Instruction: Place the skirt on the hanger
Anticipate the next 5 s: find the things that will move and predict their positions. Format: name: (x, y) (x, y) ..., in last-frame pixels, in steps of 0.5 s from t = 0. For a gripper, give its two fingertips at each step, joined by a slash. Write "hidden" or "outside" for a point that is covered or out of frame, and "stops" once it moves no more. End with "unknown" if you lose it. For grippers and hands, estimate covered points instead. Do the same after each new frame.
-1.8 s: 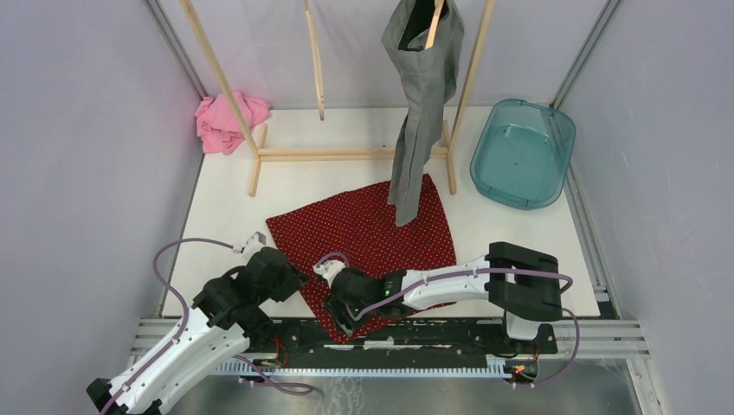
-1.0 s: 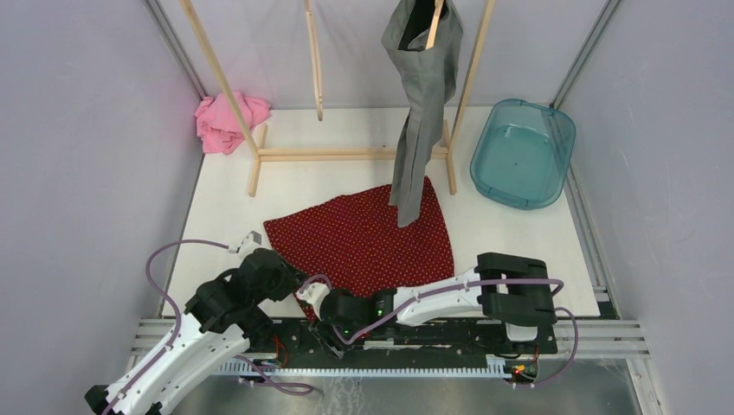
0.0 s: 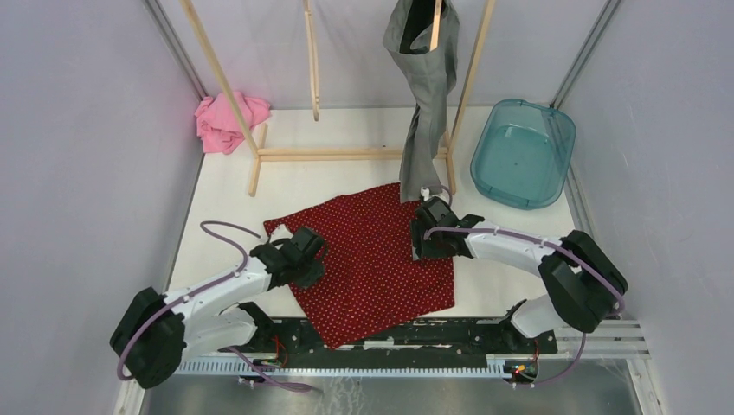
red polka-dot skirt: (366, 255) (370, 240) (375, 228) (378, 225) (381, 234) (379, 233) (371, 225) stops
robot's left gripper: (317, 277)/(322, 272) (335, 245)/(337, 243) (345, 220)/(346, 219) (326, 251)/(328, 249) (314, 243)/(328, 231) (317, 259)/(326, 251) (306, 240)/(314, 231) (294, 223)/(316, 204) (291, 152)/(314, 137) (287, 91)/(315, 80) (302, 90)/(340, 84)
robot's right gripper: (414, 256)/(433, 254) (410, 235)/(429, 236) (414, 214)/(432, 218) (418, 212)/(436, 216) (425, 225)/(444, 228) (428, 227)/(447, 229) (429, 229)/(448, 231) (415, 221)/(436, 218) (416, 219)/(436, 214) (415, 229)/(435, 224) (415, 234)/(435, 230)

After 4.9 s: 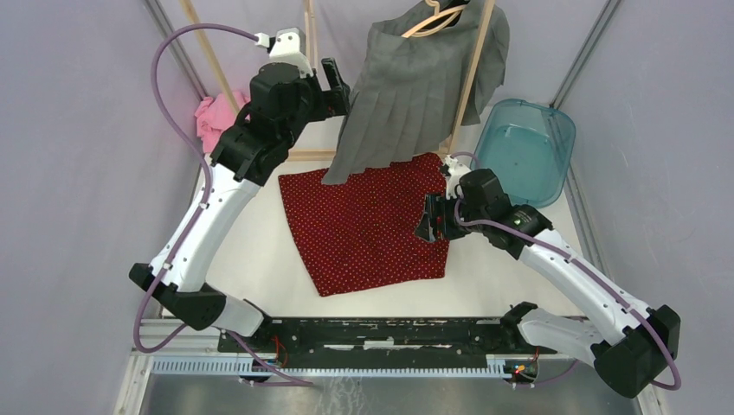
beige wooden hanger: (312, 55) (310, 53) (303, 51) (294, 50) (293, 50) (294, 46) (293, 50) (291, 83) (291, 122) (291, 161) (295, 193)
robot's left gripper: (309, 92)/(346, 87) (294, 79)/(315, 75) (300, 79)/(302, 79) (284, 65)/(286, 65) (285, 65)/(287, 65) (287, 56)/(289, 56) (280, 40)/(282, 40) (245, 91)/(247, 90) (251, 172)/(252, 172) (260, 190)/(261, 190) (261, 193)/(262, 193)
robot's right gripper: (415, 233)/(435, 228) (414, 236)/(433, 231) (414, 238)/(433, 233) (414, 238)/(433, 234) (414, 238)/(433, 234) (414, 239)/(433, 234) (414, 240)/(433, 235) (414, 241)/(433, 237) (410, 247)/(428, 242) stops

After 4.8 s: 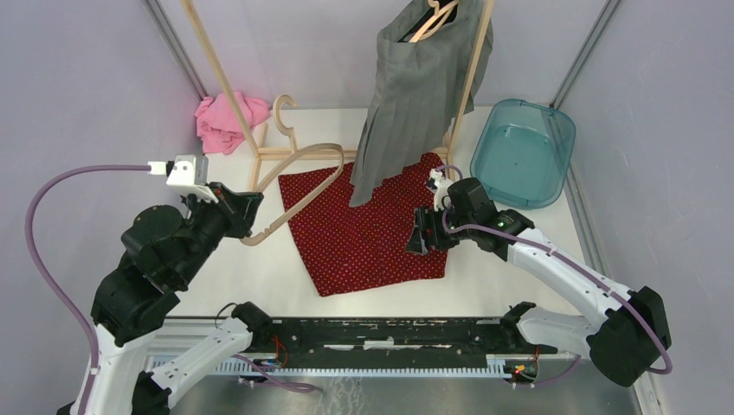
beige wooden hanger: (291, 187) (303, 206) (322, 234) (364, 255) (380, 259) (386, 261) (385, 264) (384, 261) (379, 258) (374, 256) (372, 254)
robot's left gripper: (260, 192)/(262, 192) (266, 198)/(268, 198) (287, 232)/(288, 232) (326, 253)/(327, 254) (335, 253)/(335, 254) (336, 253)/(337, 253) (321, 248)/(332, 249) (321, 250)/(335, 250) (321, 247)/(336, 247) stops
robot's right gripper: (406, 248)/(423, 244) (405, 248)/(423, 243) (404, 245)/(420, 237) (392, 235)/(406, 225) (385, 242)/(394, 231) (385, 240)/(387, 239) (385, 245)/(385, 245) (384, 245)/(384, 245) (372, 238)/(372, 238) (368, 235)/(368, 235) (367, 232)/(367, 232)

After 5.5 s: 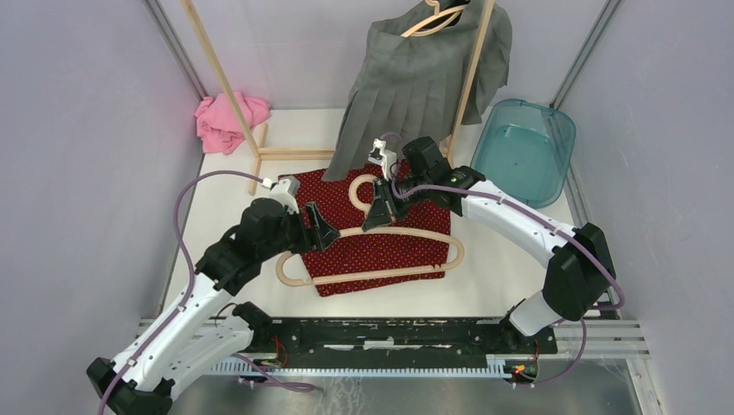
beige wooden hanger: (369, 248) (368, 247) (370, 249) (380, 252) (394, 251) (401, 255) stops
robot's left gripper: (319, 235)/(339, 234) (317, 228)/(343, 228) (321, 229)/(343, 236) (313, 226)/(338, 229) (309, 231)/(336, 225) (299, 234)/(327, 223) stops
robot's right gripper: (365, 225)/(365, 225) (360, 228)/(360, 228) (361, 227)/(361, 227) (369, 233)/(369, 233) (381, 232)/(381, 232) (385, 237)/(385, 237) stops

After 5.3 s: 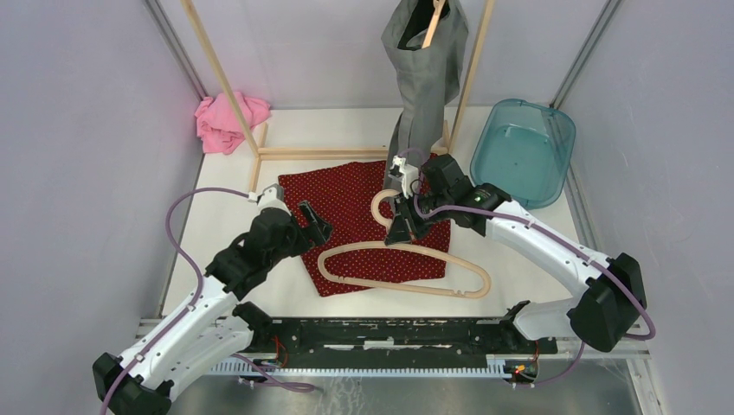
beige wooden hanger: (401, 260) (399, 259) (398, 259) (396, 269) (389, 277) (381, 281) (375, 287) (372, 287) (369, 287) stops
robot's left gripper: (304, 238)/(330, 226) (304, 238)/(331, 227) (305, 238)/(331, 227) (302, 240)/(330, 229) (303, 236)/(331, 224) (302, 235)/(330, 223) (317, 243)/(333, 238) (311, 271)/(326, 266) (313, 278)/(326, 273) (307, 297)/(319, 291) (302, 304)/(314, 297)
robot's right gripper: (386, 241)/(386, 241) (385, 240)/(385, 240) (384, 240)/(384, 240) (385, 246)/(385, 246) (376, 262)/(376, 262) (370, 262)/(370, 262) (365, 273)/(365, 273) stops

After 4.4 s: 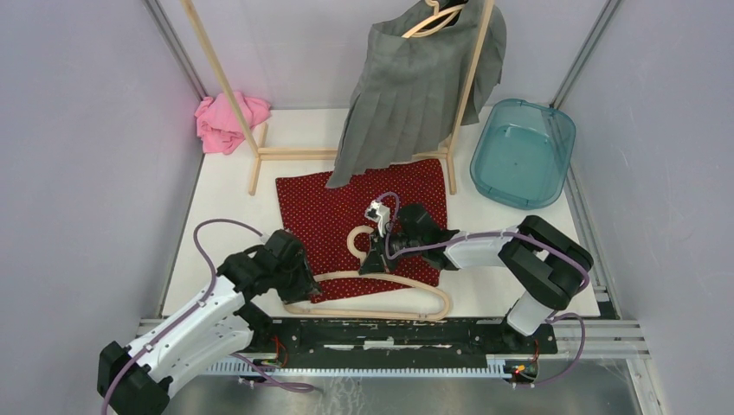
beige wooden hanger: (367, 288) (366, 288) (367, 288) (368, 288) (368, 288) (368, 286) (366, 281) (363, 277) (361, 274) stops
robot's left gripper: (308, 296)/(320, 291) (302, 305)/(314, 298) (304, 299)/(315, 292) (310, 298)/(317, 293) (314, 296)/(314, 296) (322, 283)/(322, 283) (318, 282)/(318, 282) (313, 281)/(313, 281) (305, 288)/(305, 288) (301, 295)/(307, 291) (302, 297)/(308, 293)
robot's right gripper: (360, 271)/(360, 271) (360, 271)/(360, 271) (361, 271)/(361, 271) (361, 271)/(361, 271) (362, 272)/(362, 272) (361, 269)/(361, 269) (360, 260)/(360, 260) (366, 259)/(366, 259) (364, 254)/(364, 254) stops

